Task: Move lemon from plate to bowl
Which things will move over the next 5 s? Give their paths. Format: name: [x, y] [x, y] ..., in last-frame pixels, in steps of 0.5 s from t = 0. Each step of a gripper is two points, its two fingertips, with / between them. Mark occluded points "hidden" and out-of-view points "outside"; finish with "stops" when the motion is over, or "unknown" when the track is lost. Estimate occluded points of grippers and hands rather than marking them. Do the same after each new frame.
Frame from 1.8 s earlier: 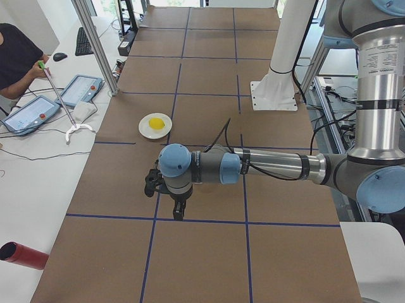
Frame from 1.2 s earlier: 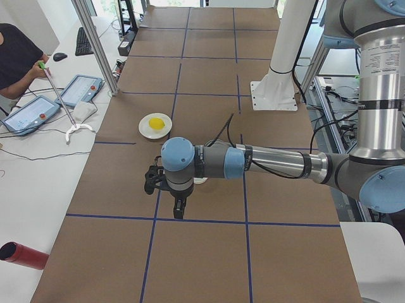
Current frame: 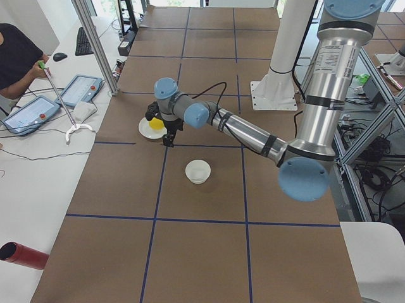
yellow lemon: [156, 124] [156, 124] [156, 124] [157, 124] [157, 125] [156, 123] [163, 128] [185, 151] [197, 167] [197, 172] [197, 174]
black robot gripper: [168, 146]/[170, 141] [160, 135]/[163, 129] [153, 125]/[156, 120] [153, 127]/[156, 121] [153, 129]/[156, 123] [151, 128]/[155, 122] [158, 133]/[161, 127] [183, 159]/[185, 150] [196, 173]/[198, 165] [197, 175]/[198, 167] [193, 177]/[195, 169]

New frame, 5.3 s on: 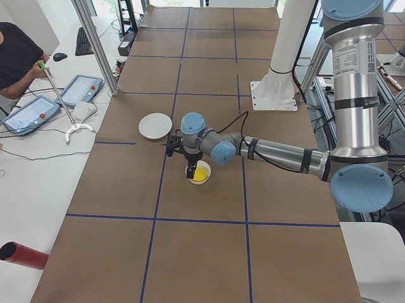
black robot gripper: [190, 178]/[192, 170] [185, 199]/[187, 189] [180, 219]/[182, 209] [178, 233]/[179, 222] [180, 232]/[182, 221] [182, 230]/[184, 220] [182, 231]/[184, 220] [180, 231]/[182, 221] [178, 230]/[180, 219] [175, 228]/[178, 218] [173, 227]/[176, 217]

